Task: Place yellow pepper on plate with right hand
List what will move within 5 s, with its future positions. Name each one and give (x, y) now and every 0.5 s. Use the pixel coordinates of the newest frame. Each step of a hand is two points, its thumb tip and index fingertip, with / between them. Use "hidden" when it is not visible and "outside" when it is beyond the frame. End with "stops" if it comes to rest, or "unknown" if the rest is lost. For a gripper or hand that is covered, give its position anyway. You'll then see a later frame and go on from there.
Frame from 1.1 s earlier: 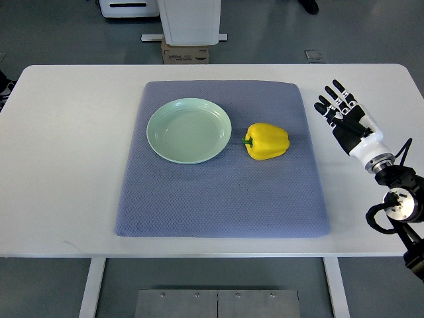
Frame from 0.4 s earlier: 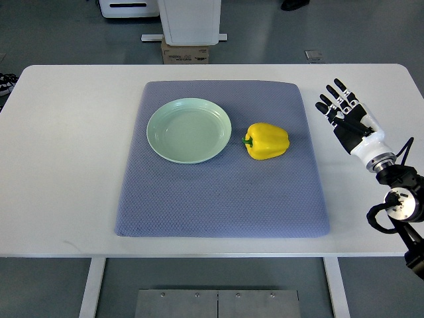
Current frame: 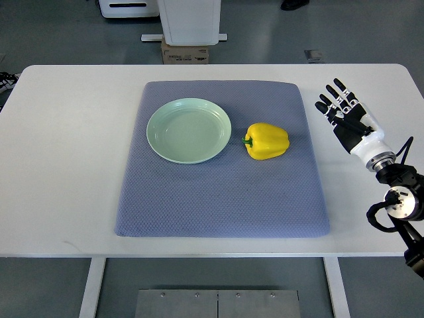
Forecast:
black and white robot hand: (317, 104)/(335, 79) (319, 104)/(338, 81) (319, 108)/(337, 85) (313, 113)/(333, 88) (302, 115)/(323, 85) (289, 129)/(301, 83) (264, 153)/(260, 94) (261, 157)/(254, 100) (260, 161)/(251, 105) (262, 156)/(252, 117) (259, 156)/(249, 123)

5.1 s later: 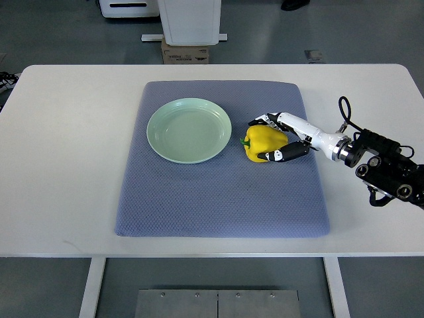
yellow bell pepper: (265, 143) (259, 123) (241, 128) (223, 133) (209, 137) stops
black and white robot hand: (258, 156)/(249, 124) (251, 135)/(242, 103) (232, 139)/(225, 108) (213, 144)/(207, 114) (197, 147)/(193, 118) (198, 144)/(196, 115) (199, 146)/(200, 102) (200, 125)/(210, 75) (235, 102)/(256, 65) (289, 91)/(316, 71) (315, 91)/(343, 79)

